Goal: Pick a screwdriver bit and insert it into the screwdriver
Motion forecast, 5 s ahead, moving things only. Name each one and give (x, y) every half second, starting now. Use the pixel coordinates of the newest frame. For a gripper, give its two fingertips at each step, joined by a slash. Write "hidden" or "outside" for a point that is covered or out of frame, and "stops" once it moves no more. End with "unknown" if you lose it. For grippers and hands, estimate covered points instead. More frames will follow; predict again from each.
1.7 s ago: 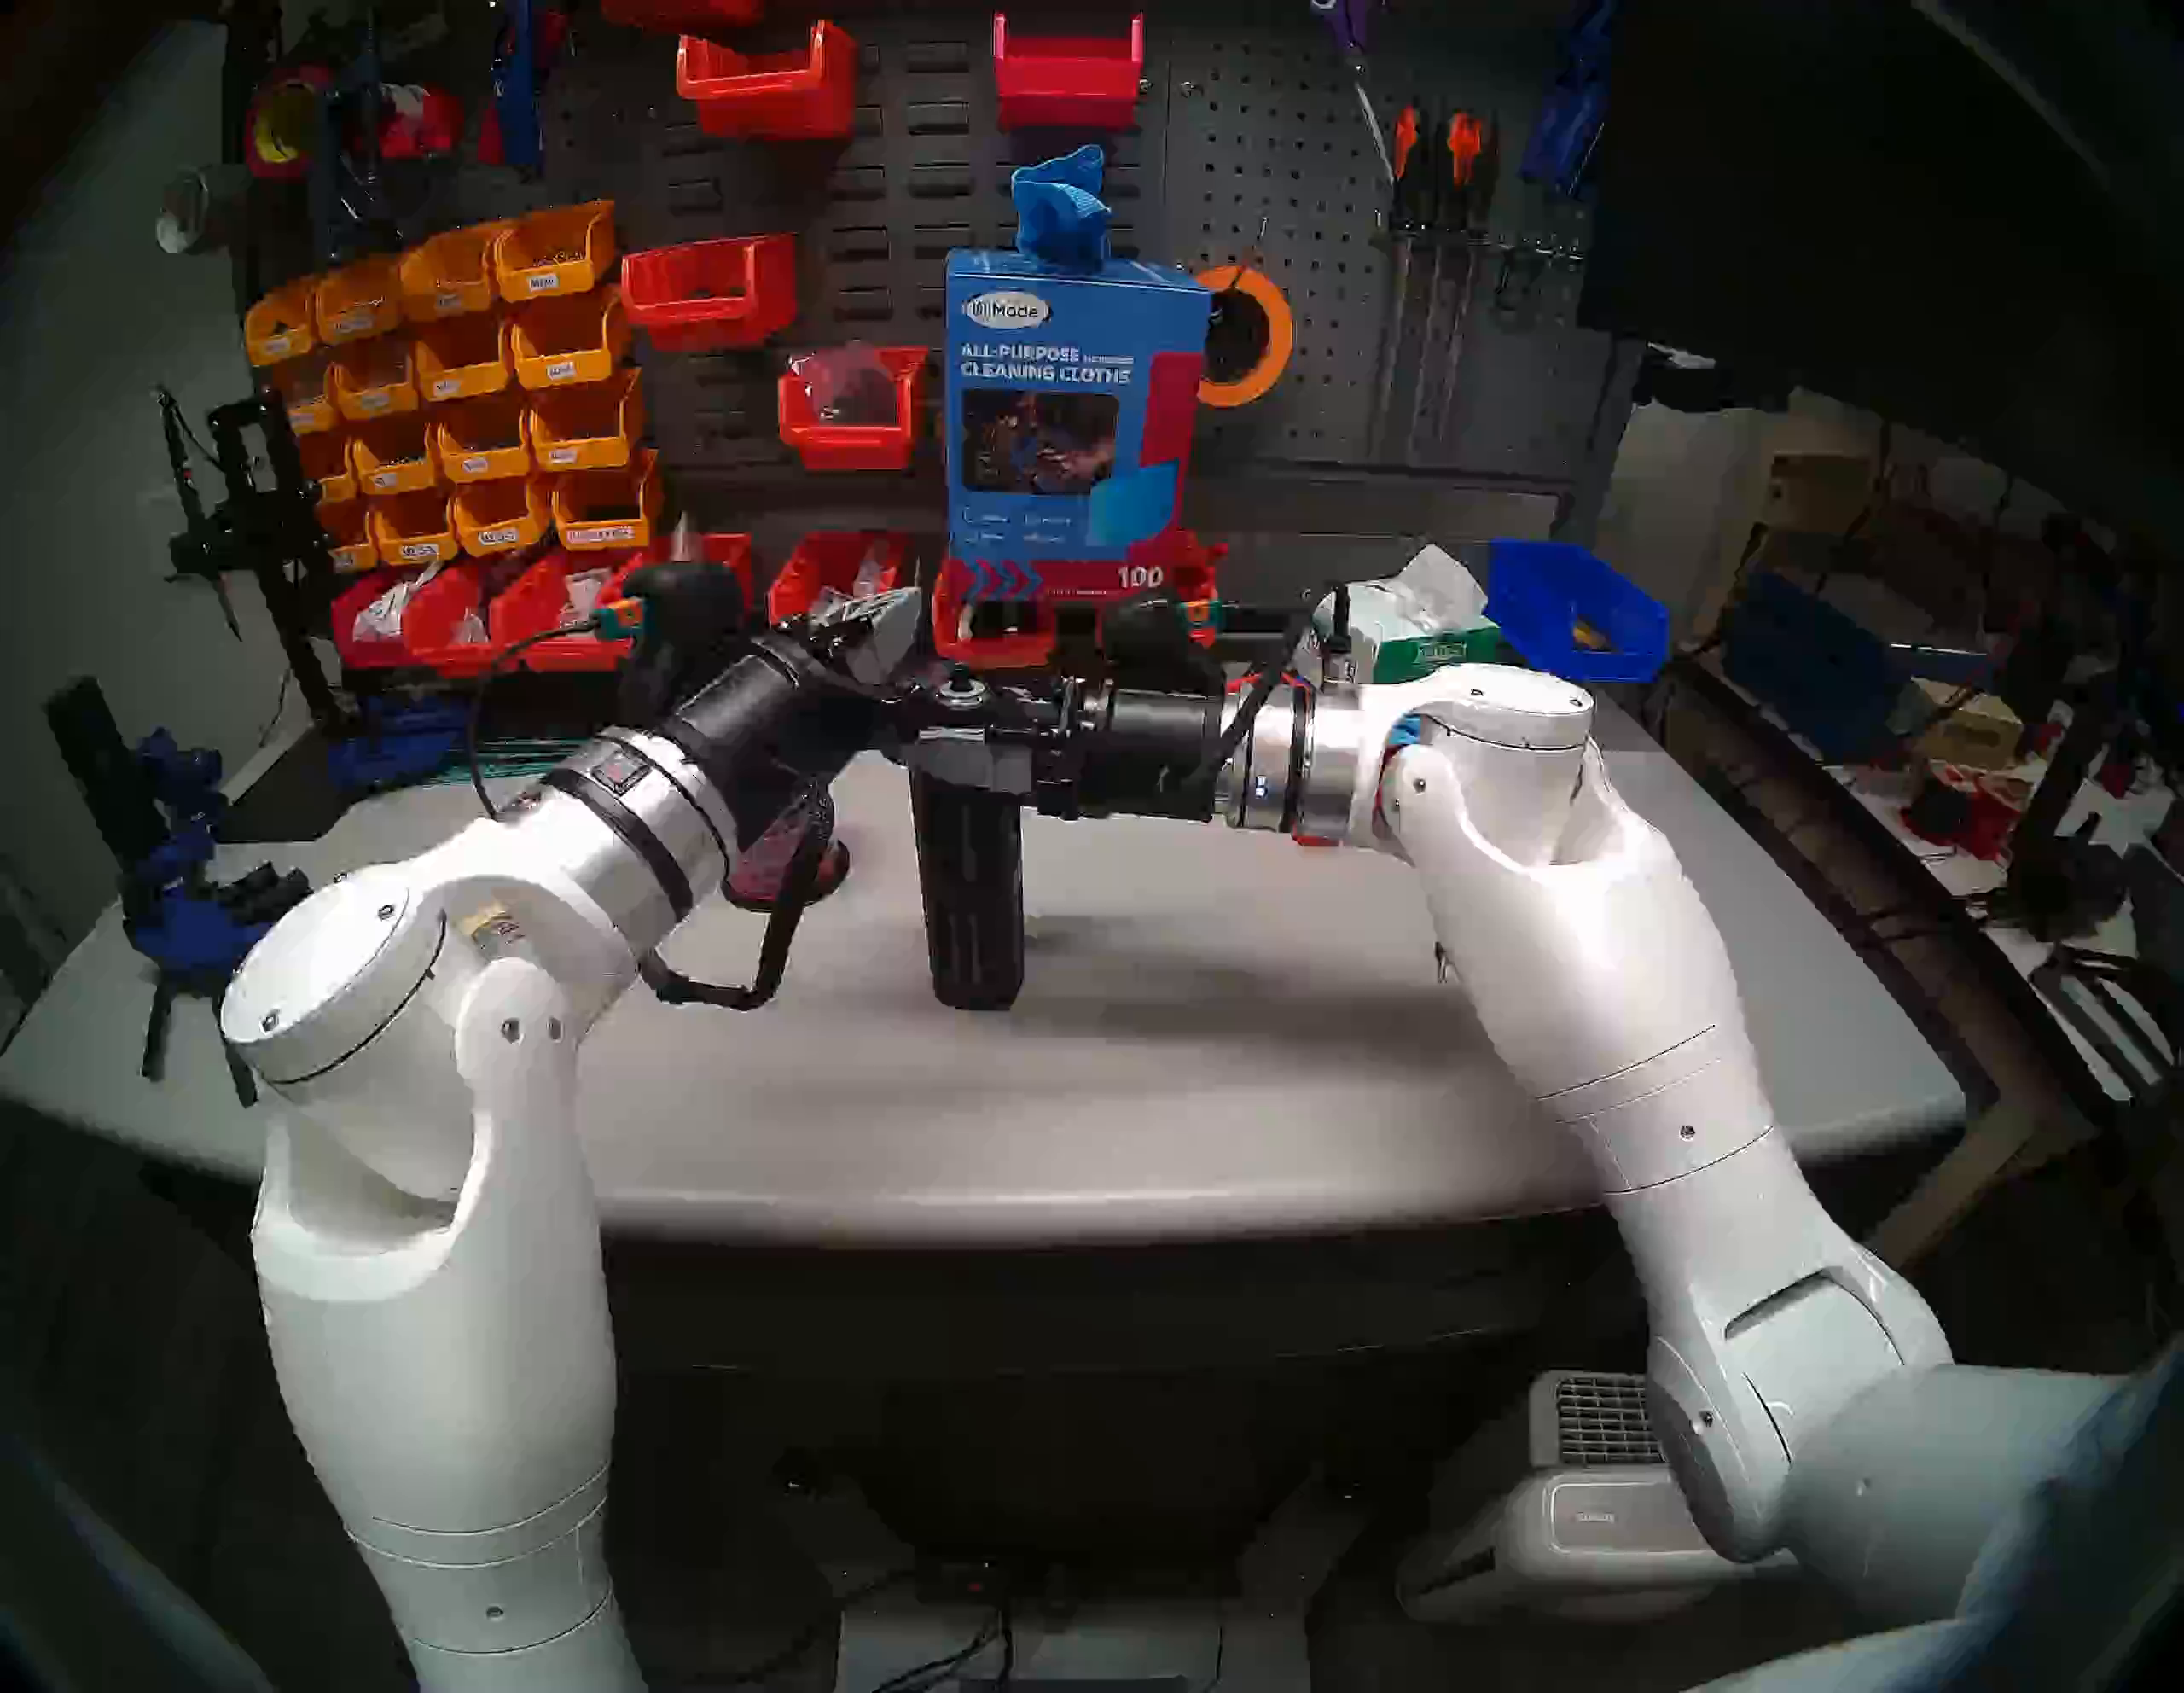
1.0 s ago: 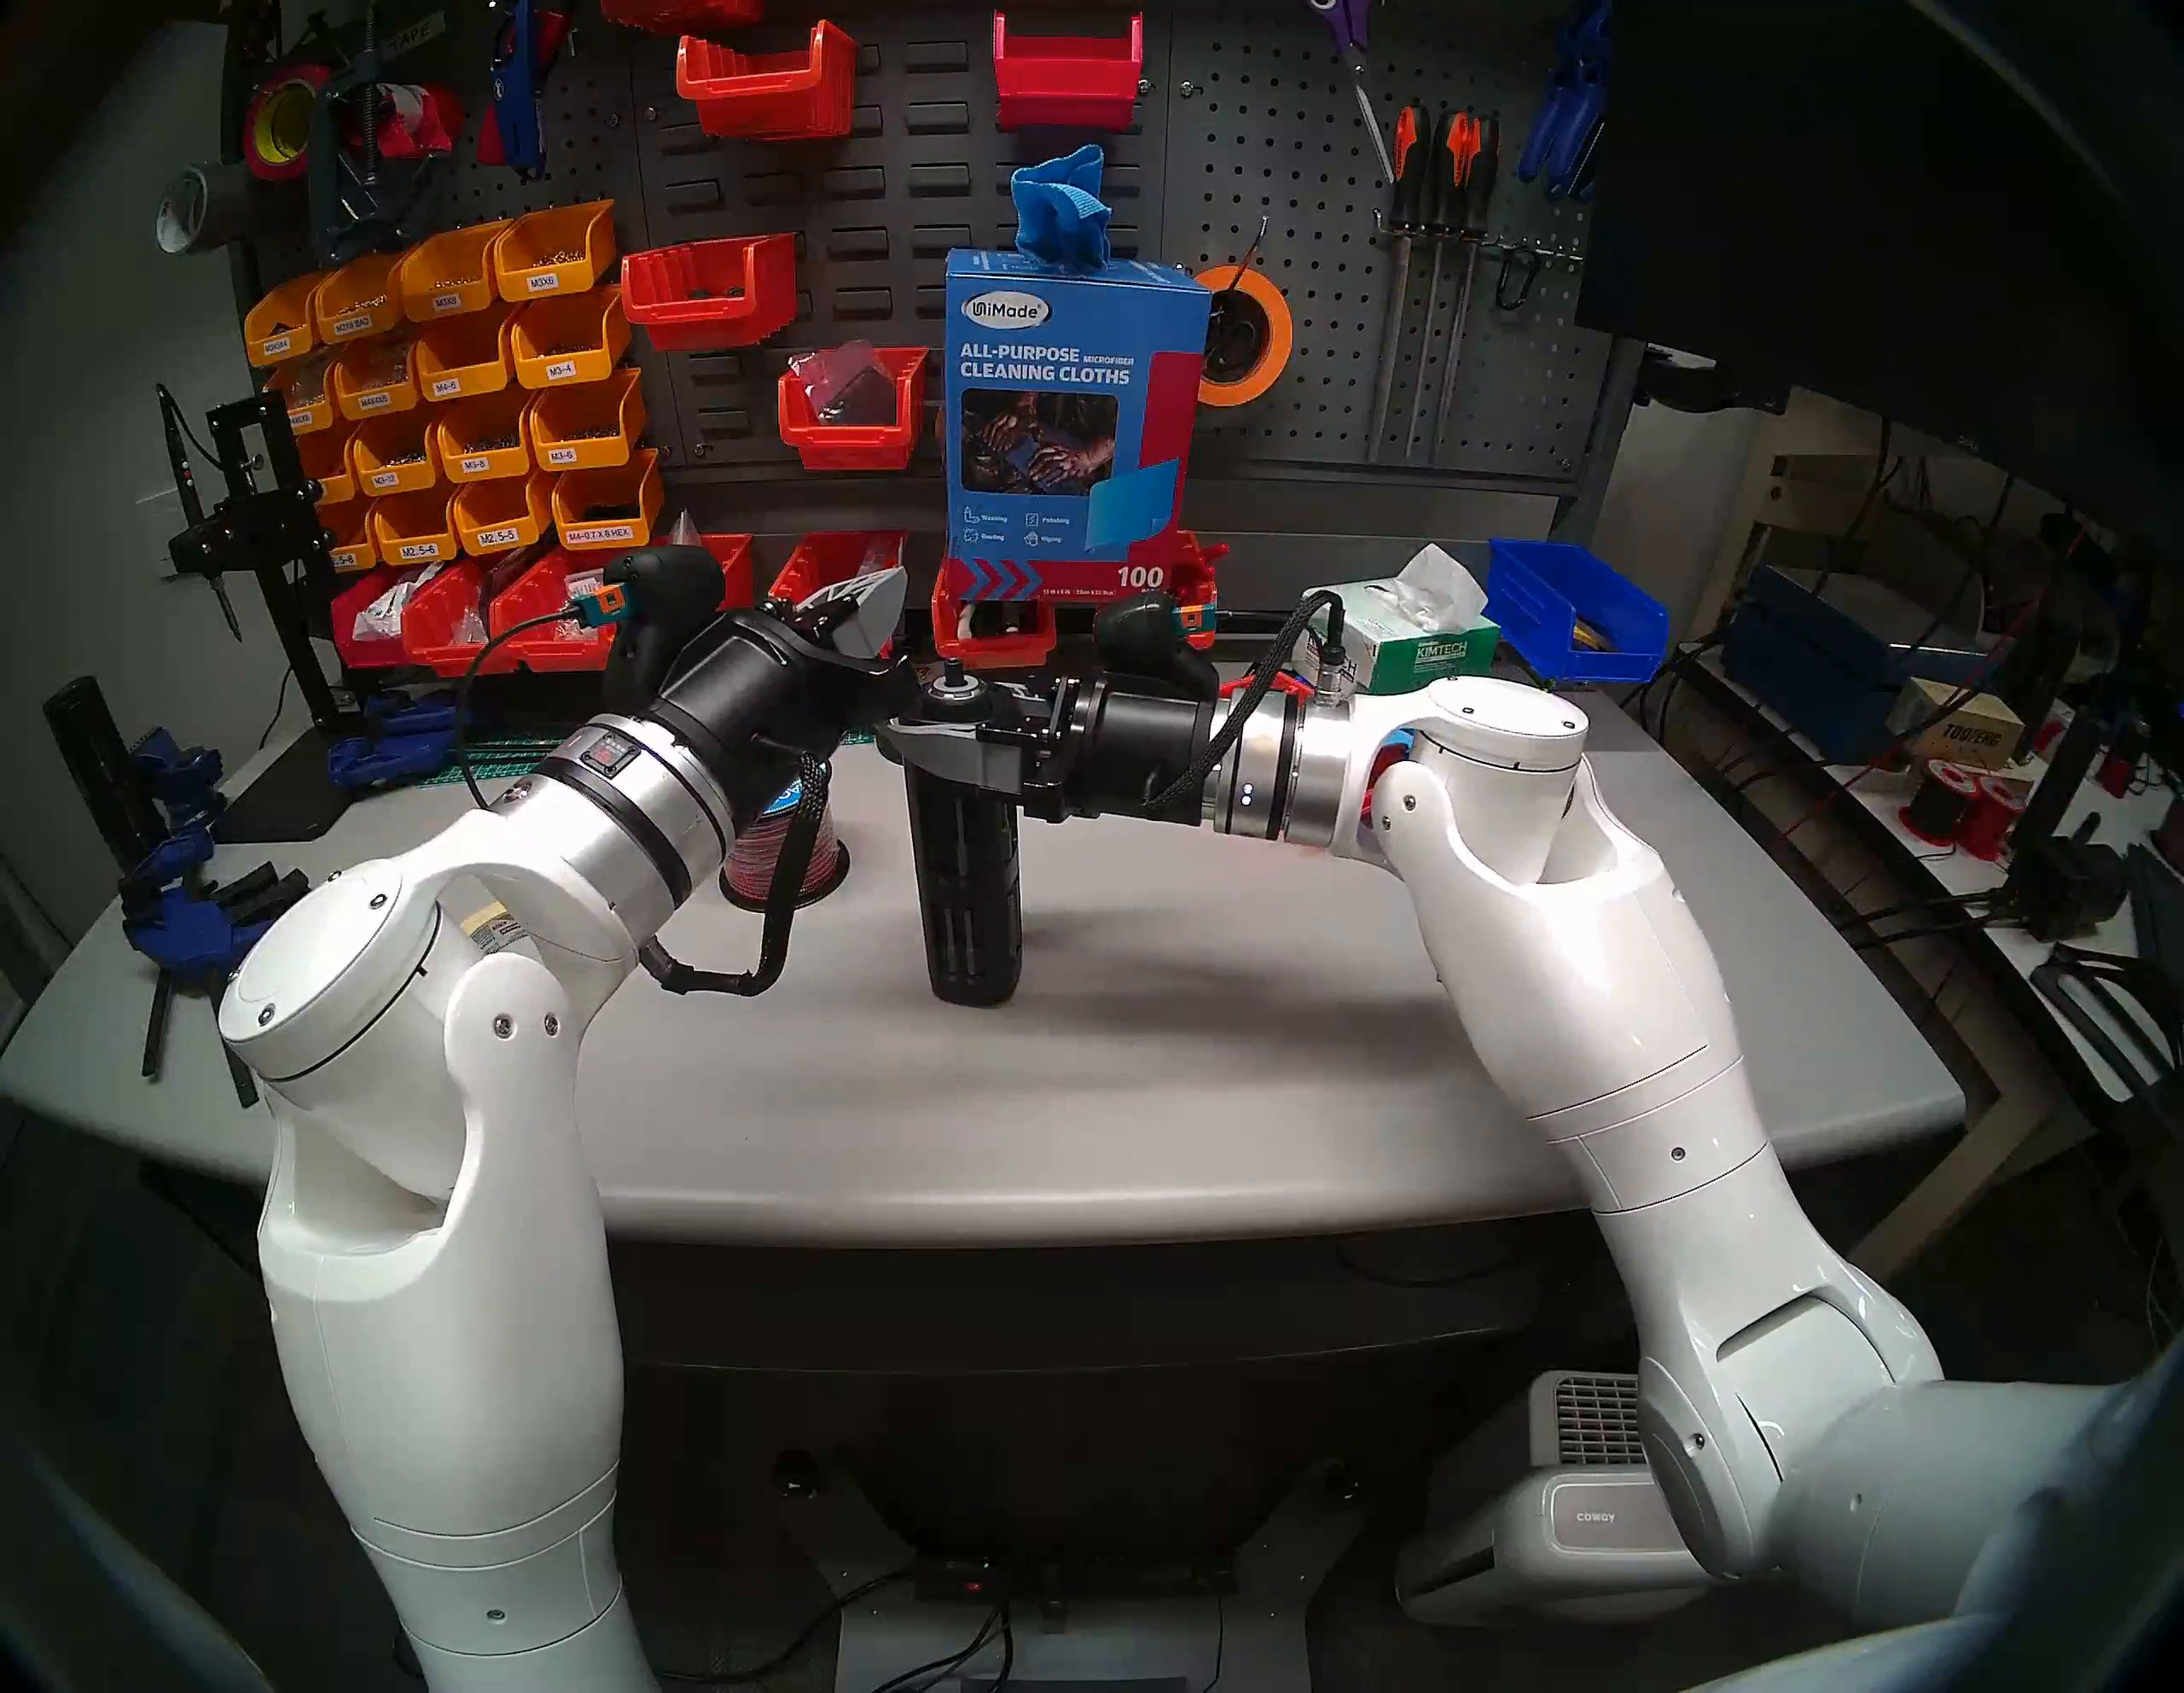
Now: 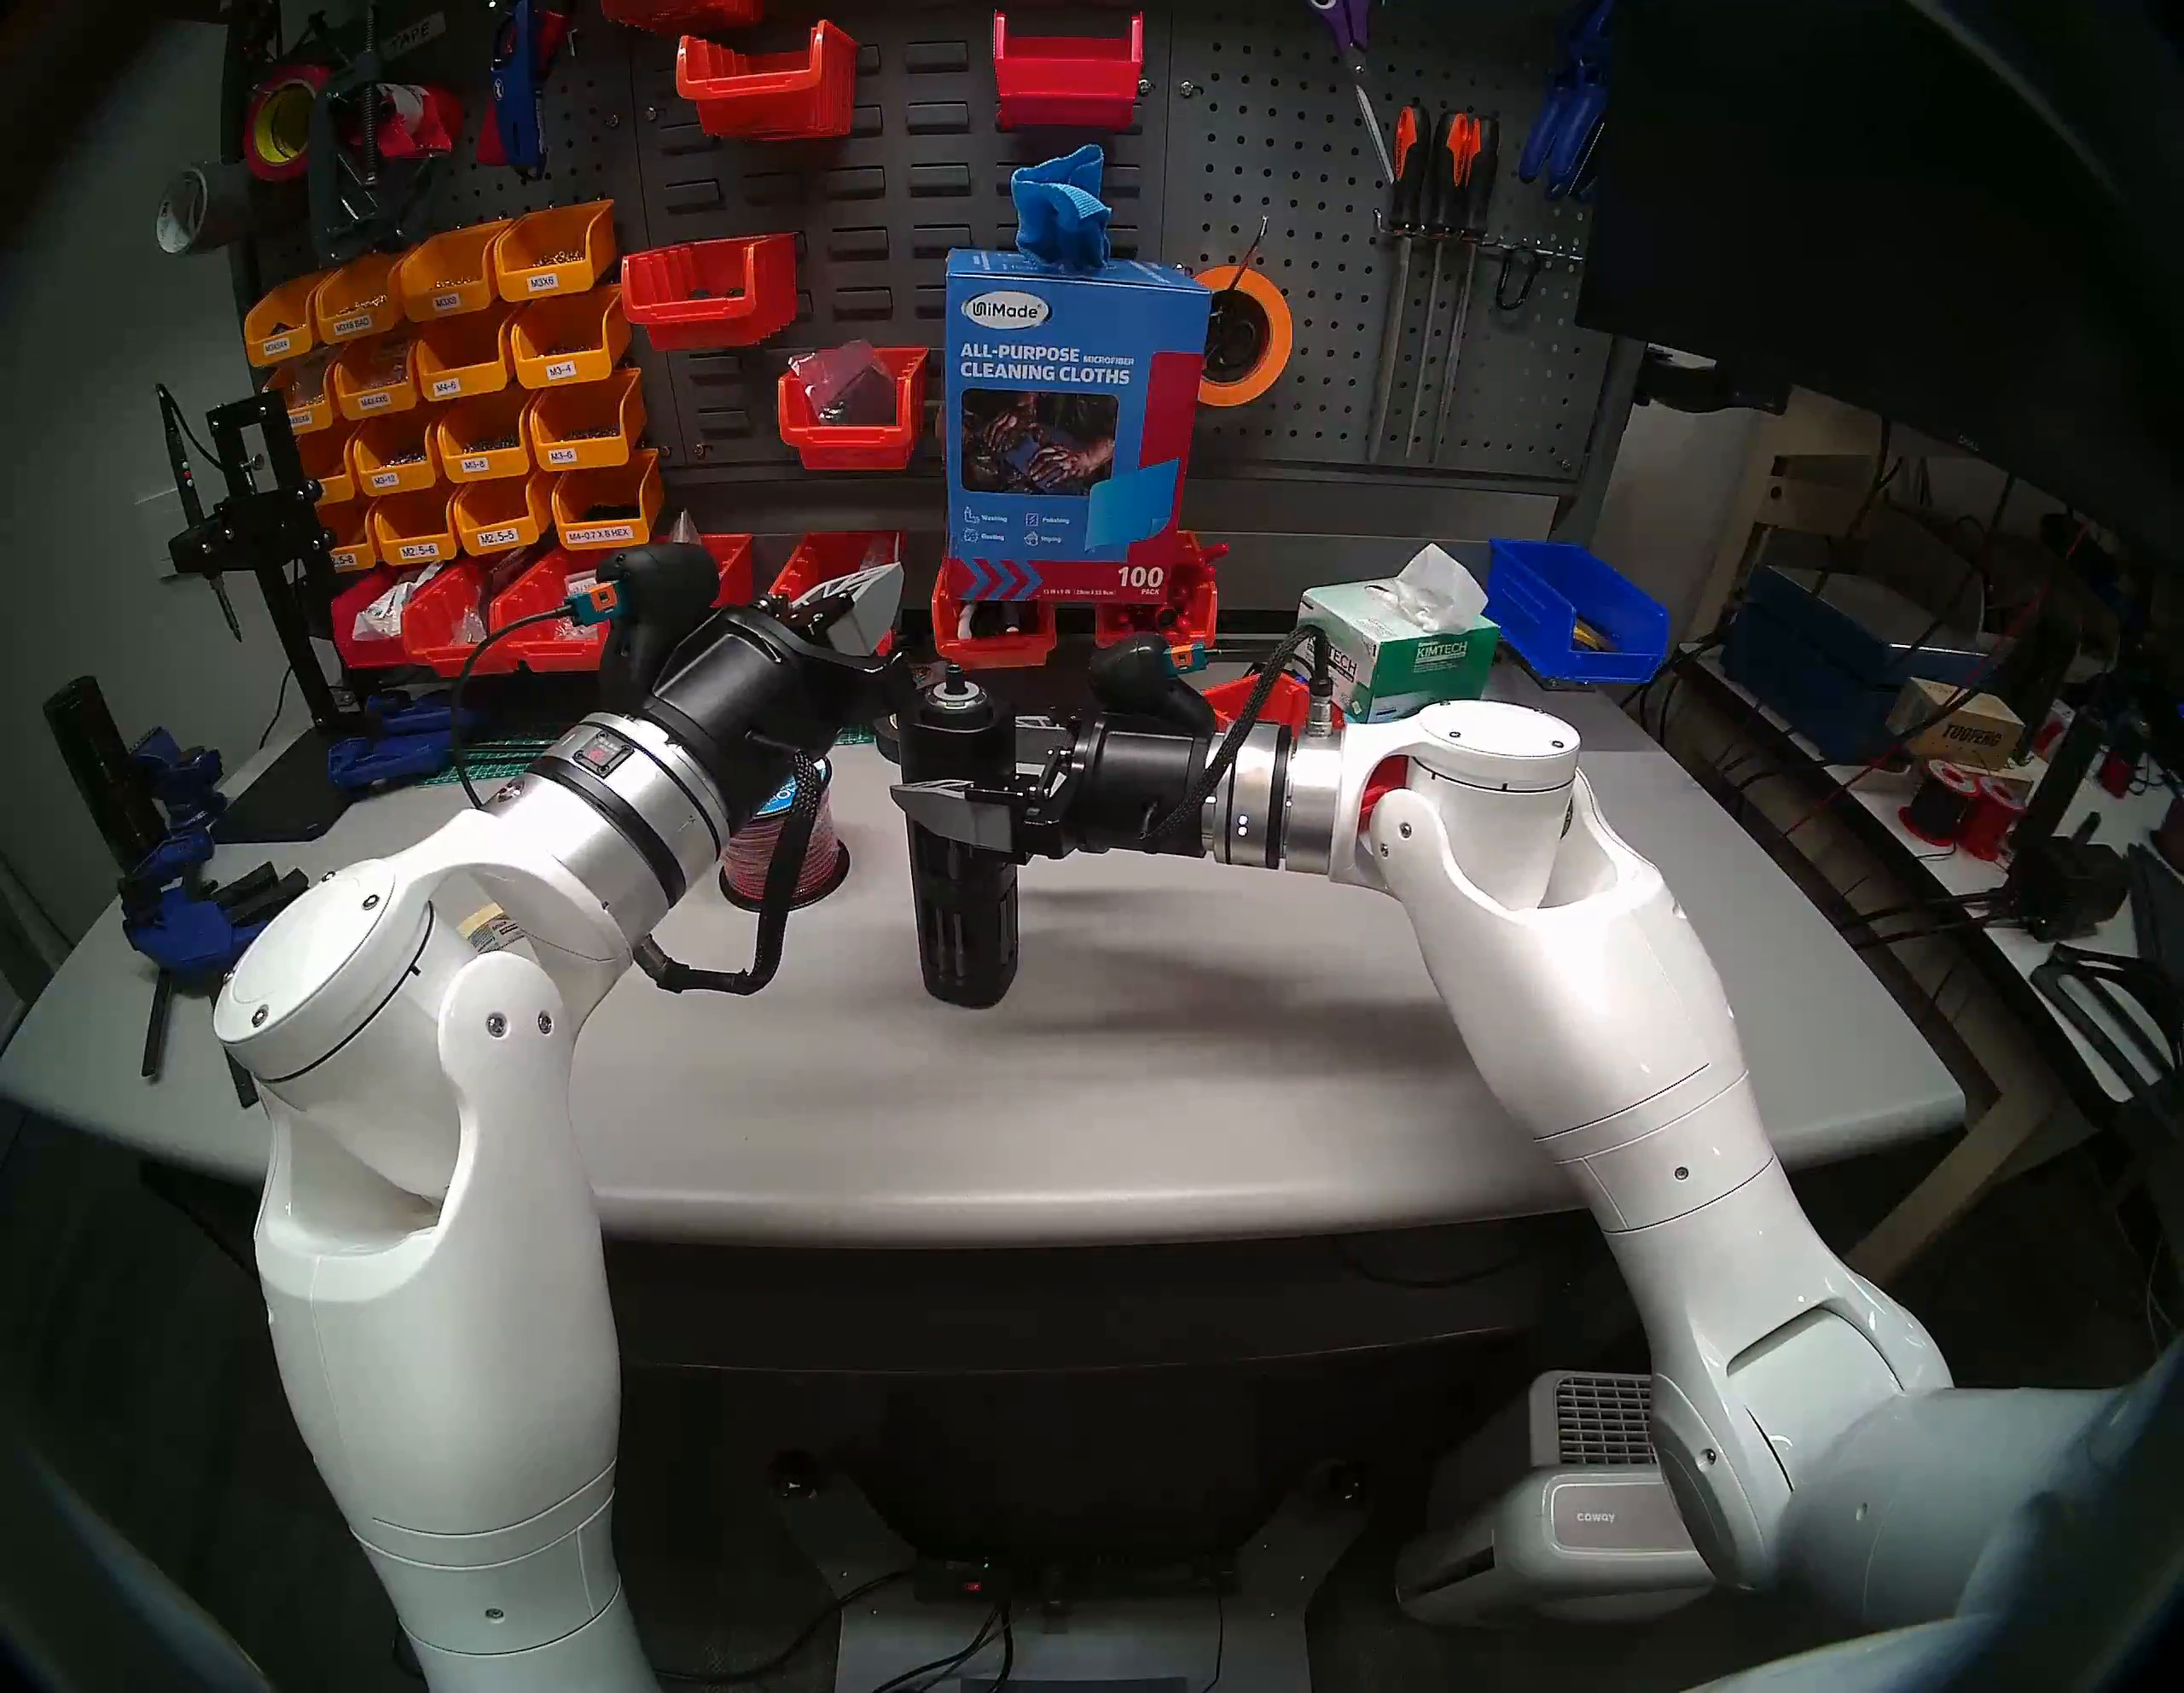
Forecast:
robot's right gripper: (1008, 761)/(977, 793) (1016, 748)/(969, 795) (1020, 730)/(971, 780) (1024, 688)/(973, 740) (1031, 623)/(977, 677) (1032, 594)/(1009, 617) (1023, 577)/(1022, 578) (987, 570)/(986, 571) (978, 564)/(977, 565) stops

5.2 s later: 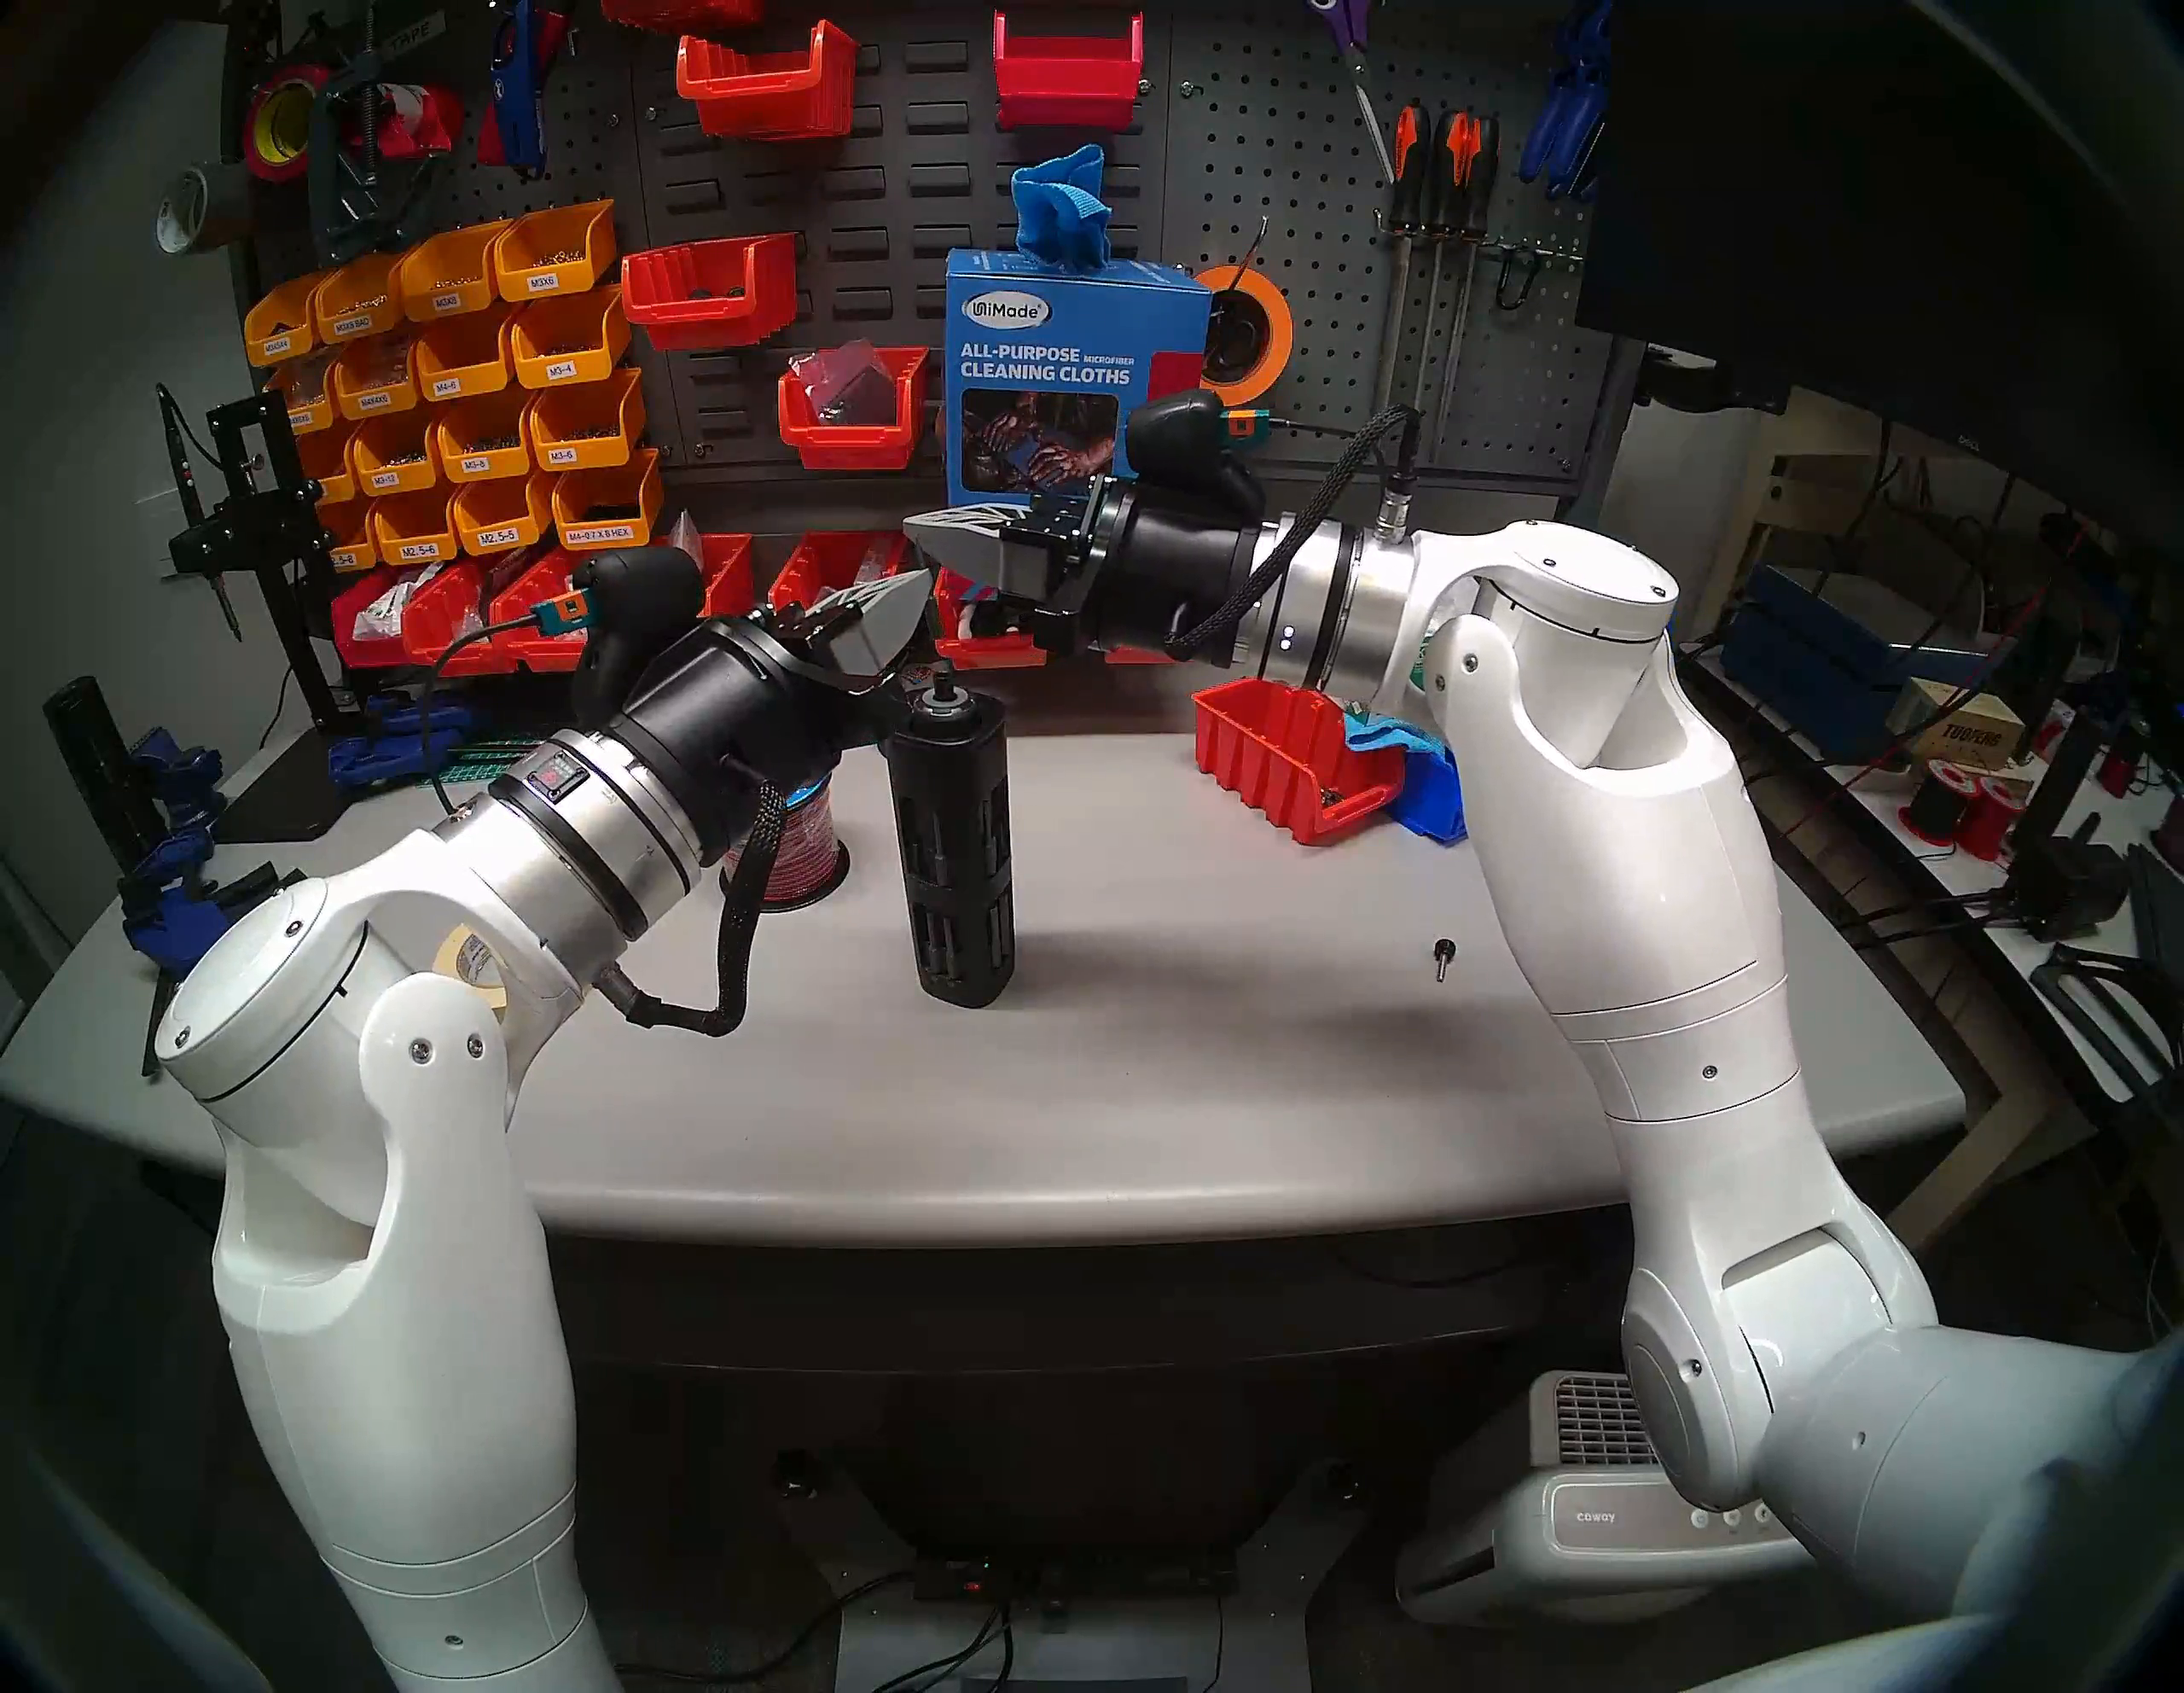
small metal screwdriver bit: (925, 580) (928, 588) (931, 596) (932, 609) stops

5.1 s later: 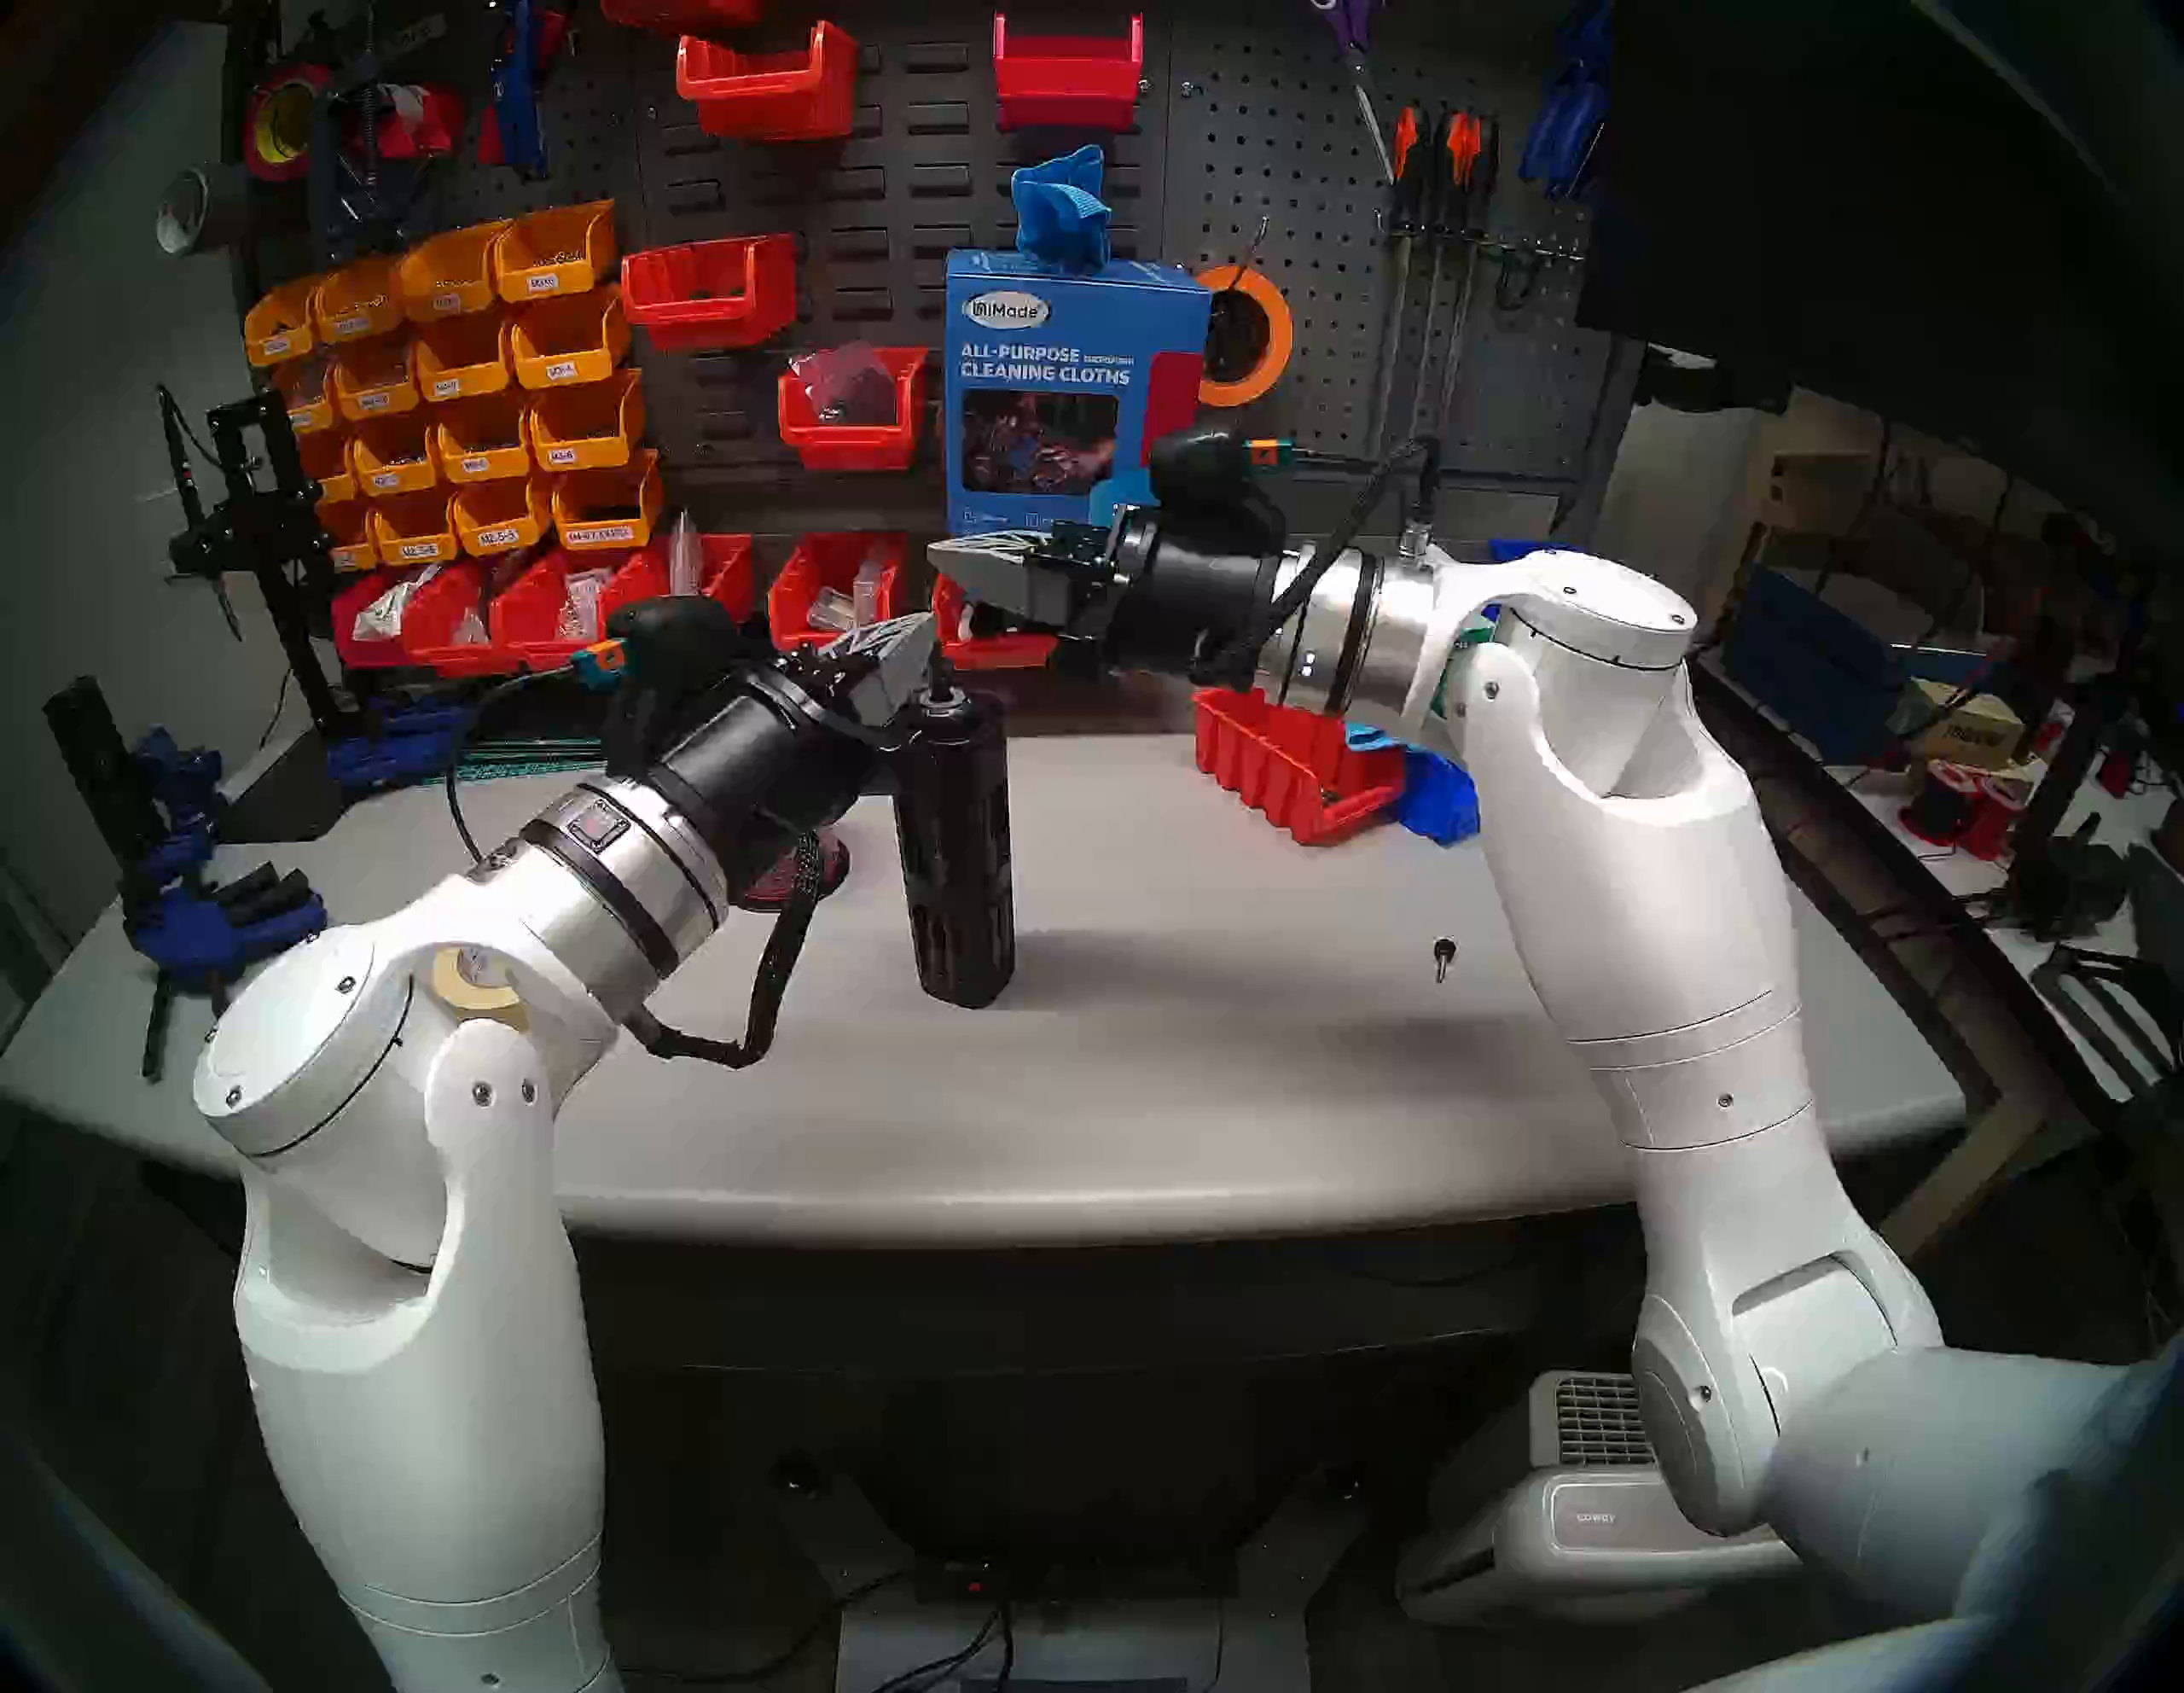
small metal screwdriver bit: (932, 625) (935, 631) (938, 635) (949, 635) (945, 642) (945, 649) (945, 655) (942, 670) hidden (942, 672) (942, 672)
robot's left gripper: (877, 657)/(881, 658) (880, 666)/(885, 667) (886, 672)/(890, 673) (891, 668)/(896, 669) (888, 677)/(893, 678) (890, 686)/(894, 687) (889, 688)/(897, 690) (870, 687)/(921, 696) (817, 670)/(928, 688) (698, 620)/(815, 631) (634, 626)/(767, 638)
robot's right gripper: (1016, 572)/(1014, 574) (1017, 573)/(1016, 574) (1018, 575)/(1017, 576) (1020, 577)/(1019, 579) (1022, 575)/(1021, 577) (1023, 574)/(1022, 576) (1023, 576)/(1022, 578) (1023, 578)/(1021, 579) (1040, 573)/(1038, 574) (1104, 587)/(1102, 589) (1150, 618)/(1148, 620)

